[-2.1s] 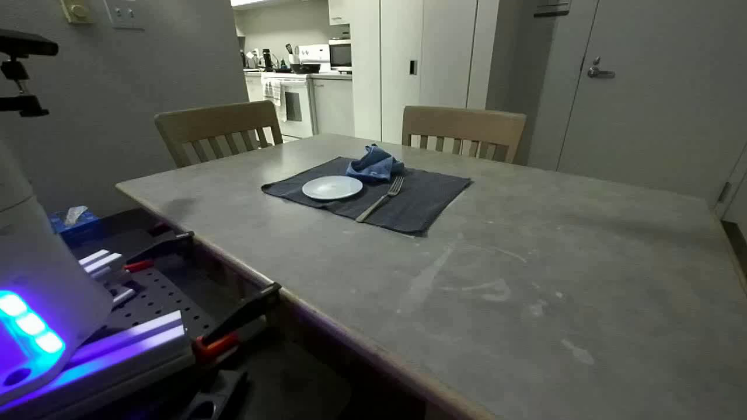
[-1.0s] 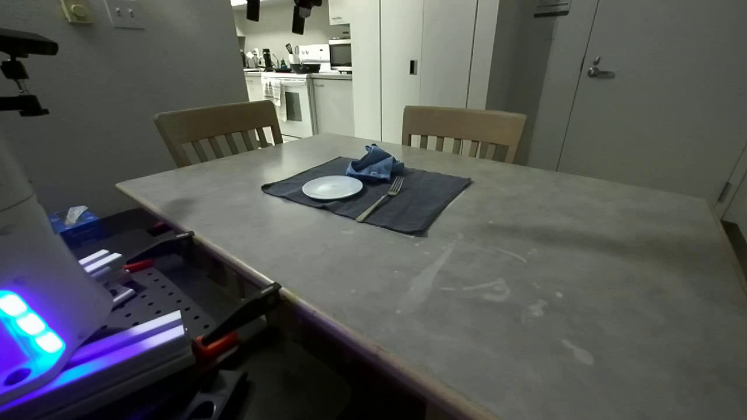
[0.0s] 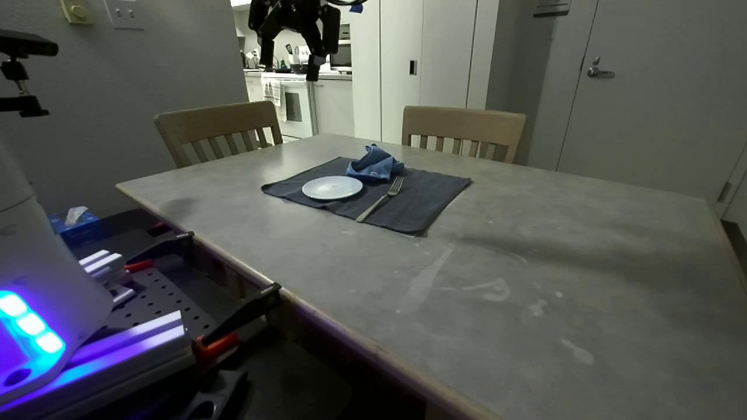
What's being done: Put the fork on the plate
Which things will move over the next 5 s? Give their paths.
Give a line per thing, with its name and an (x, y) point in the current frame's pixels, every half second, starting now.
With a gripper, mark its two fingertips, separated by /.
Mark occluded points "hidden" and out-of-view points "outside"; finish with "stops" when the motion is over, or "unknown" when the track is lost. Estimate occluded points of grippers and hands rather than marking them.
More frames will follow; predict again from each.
gripper: (313, 79)/(270, 65) (308, 90)/(266, 73) (313, 114)/(273, 96) (327, 139)/(285, 131) (337, 168)/(297, 163) (341, 171)/(301, 168) (358, 190)/(319, 189) (392, 178)/(353, 181) (389, 198)/(350, 197) (395, 204)/(358, 202) (403, 201)/(367, 199)

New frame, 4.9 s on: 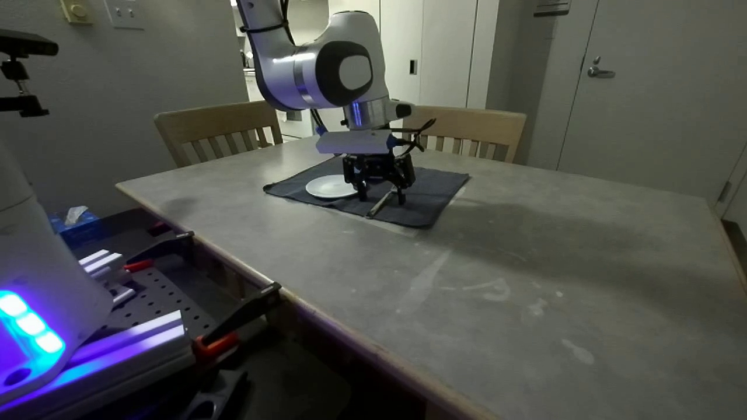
metal fork: (388, 196) (388, 196) (388, 196) (388, 196) (388, 196) (388, 196) (387, 197) (388, 196) (380, 188) (358, 175) (333, 178)
gripper: (400, 202)/(365, 200) (404, 201)/(369, 199) (403, 203)/(368, 200) (403, 205)/(369, 201) (402, 204)/(368, 200) (393, 202)/(361, 196) (388, 202)/(370, 199) (384, 199)/(380, 199) (382, 194)/(378, 193) (355, 173)/(351, 172) (325, 181)/(320, 180)

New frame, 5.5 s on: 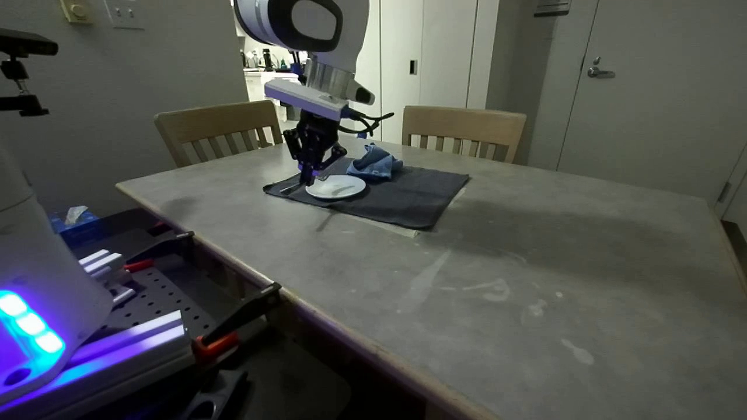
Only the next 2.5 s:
metal fork: (307, 182) (315, 182) (319, 191) (329, 194) stops
gripper: (310, 184)/(306, 183) (319, 182)/(315, 181) (322, 189)/(318, 188) (338, 191)/(334, 191) stops

